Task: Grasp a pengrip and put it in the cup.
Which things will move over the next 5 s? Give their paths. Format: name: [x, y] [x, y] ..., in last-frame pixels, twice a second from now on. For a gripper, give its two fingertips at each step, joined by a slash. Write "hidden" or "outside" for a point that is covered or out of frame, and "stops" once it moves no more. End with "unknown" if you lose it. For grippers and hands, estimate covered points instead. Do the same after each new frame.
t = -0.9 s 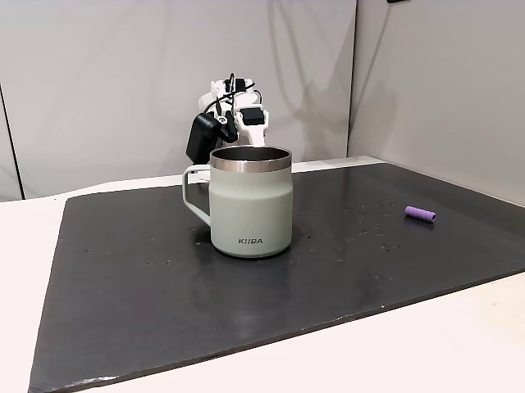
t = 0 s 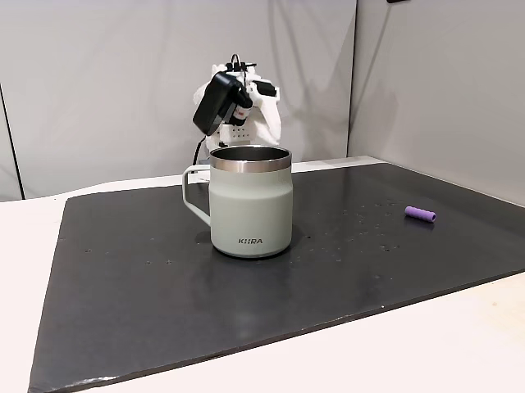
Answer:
purple pen grip: [420, 214] [420, 214] [420, 214] [420, 214] [420, 214] [420, 214] [418, 215] [415, 215] [388, 168] [334, 107] [272, 103]
white robot gripper: [275, 145]/[279, 140] [310, 114]/[315, 109] [348, 93]/[353, 88] [387, 128]/[402, 124] [401, 173]/[419, 166] [406, 203]/[426, 193] [413, 218]/[426, 210] [415, 222]/[423, 213] [388, 174]/[397, 164] [332, 114]/[343, 104] [268, 111]/[282, 101]

